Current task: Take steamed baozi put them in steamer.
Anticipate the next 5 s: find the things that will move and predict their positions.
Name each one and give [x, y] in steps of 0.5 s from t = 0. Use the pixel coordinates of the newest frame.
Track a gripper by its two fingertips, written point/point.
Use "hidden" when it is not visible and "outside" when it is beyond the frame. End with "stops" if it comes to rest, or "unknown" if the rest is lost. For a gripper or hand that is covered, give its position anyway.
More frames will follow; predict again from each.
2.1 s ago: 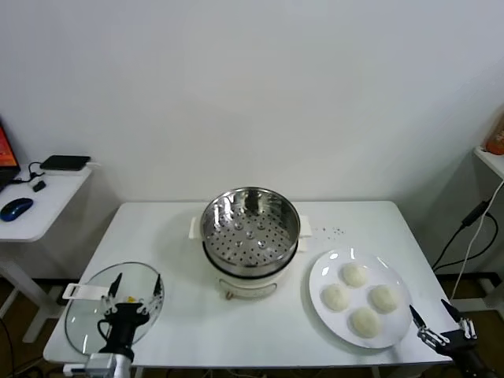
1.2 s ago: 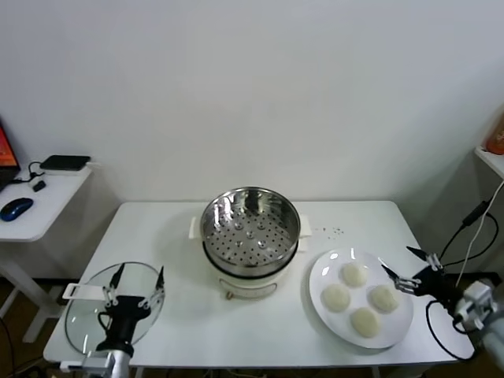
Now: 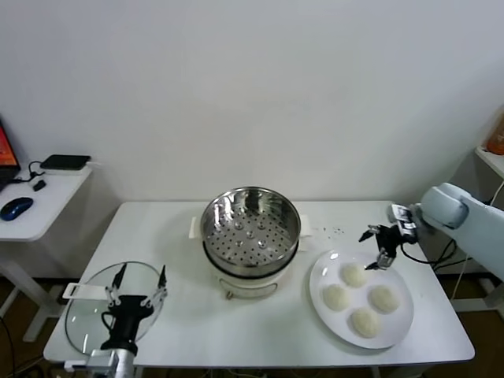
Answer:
white baozi: [354, 275] [354, 275] [354, 275] [354, 275] [354, 275] [353, 268] [346, 245] [319, 202] [279, 182] [259, 188] [254, 200]
robot's left gripper: [125, 261]/[163, 263] [122, 260]/[160, 262] [120, 261]/[158, 262] [118, 262]/[156, 263] [118, 263]/[156, 264] [117, 264]/[155, 265] [117, 265]/[155, 266] [117, 265]/[155, 266] [114, 262]/[153, 262] stops
robot's right gripper: [361, 244]/[367, 272] [360, 245]/[368, 271] [354, 253]/[362, 278] [351, 260]/[359, 285] [352, 263]/[358, 284] [352, 262]/[357, 278] [342, 233]/[351, 251] [313, 185]/[325, 202] [266, 169]/[281, 184] [247, 183]/[264, 193] [244, 198]/[262, 205]

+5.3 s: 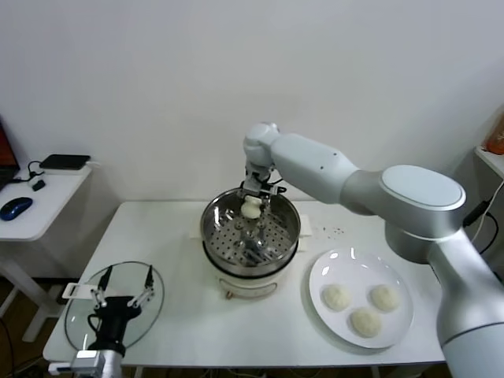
robot's right gripper: [244, 203]/[262, 209] [242, 204]/[263, 211] [243, 201]/[269, 209] [270, 183]/[298, 196] [326, 188]/[341, 215] [339, 242]/[345, 270] [342, 270]/[348, 300] [338, 276]/[344, 305] [335, 280]/[342, 308] [336, 285]/[341, 305] [337, 281]/[341, 299]

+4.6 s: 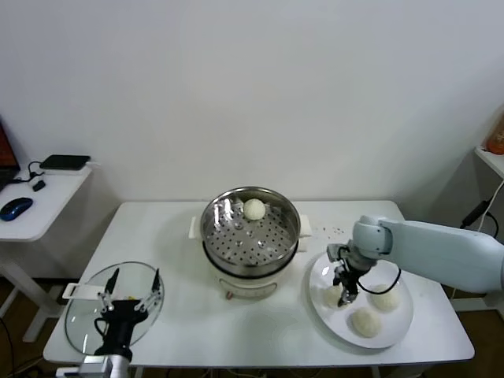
white baozi: [336, 296] [338, 287] [333, 240] [296, 212] [253, 198] [230, 216] [225, 227] [223, 231] stops
robot's right gripper: [336, 286]/[341, 304] [338, 277]/[342, 295] [336, 232]/[340, 250] [302, 190]/[304, 207] [252, 187]/[253, 204] [229, 206]/[230, 223] [225, 217]/[227, 233] [226, 214]/[228, 238] [252, 195]/[257, 221] [314, 202]/[328, 229] [363, 244]/[378, 274]

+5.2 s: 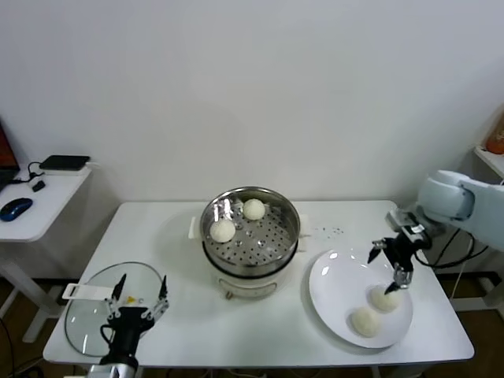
white baozi: [365, 322] [365, 322] [365, 322] [365, 322] [365, 322] [365, 317] [357, 287] [330, 228] [283, 204] [250, 221] [247, 241]
robot's right gripper: [370, 259]/[385, 290] [373, 289]/[387, 320] [368, 300]/[381, 331] [363, 303]/[376, 333] [361, 305]/[374, 335] [362, 308]/[372, 331] [354, 281]/[367, 304] [326, 221]/[346, 240] [275, 195]/[300, 208] [240, 215]/[264, 222] [236, 236]/[260, 241]

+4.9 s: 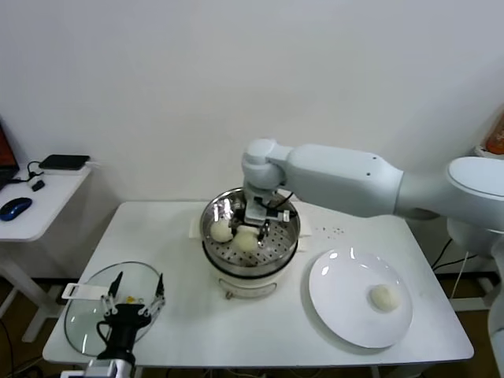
white baozi: [247, 239] [247, 250] stops
robot's left gripper: [121, 269]/[160, 270] [122, 269]/[161, 271] [120, 268]/[159, 269] [120, 267]/[159, 269] [120, 267]/[159, 268] [122, 264]/[161, 265] [128, 262]/[167, 264] [129, 261]/[168, 263] [129, 263]/[168, 265] stops
robot's right gripper: [236, 233]/[260, 239] [237, 245]/[261, 250] [237, 249]/[261, 254] [232, 248]/[263, 255] [237, 240]/[268, 246] [265, 201]/[294, 216] [342, 194]/[358, 220] [387, 236]/[397, 264] [395, 268]/[404, 298] [387, 279]/[396, 308] [382, 281]/[391, 310]

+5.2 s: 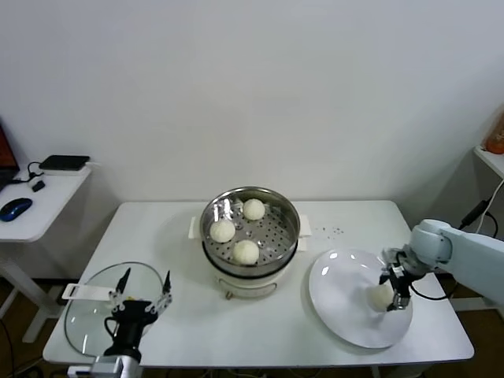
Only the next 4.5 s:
white baozi: [384, 298] [383, 293] [375, 264] [343, 214] [308, 192] [291, 209] [274, 225] [275, 230] [275, 234] [275, 235]
robot's right gripper: [382, 283]/[390, 310] [381, 287]/[386, 305] [379, 270]/[384, 288] [353, 208]/[356, 226] [302, 175]/[305, 193] [276, 192]/[280, 209] [273, 213]/[277, 230] [274, 222]/[279, 238] [273, 218]/[279, 242] [273, 208]/[279, 233]

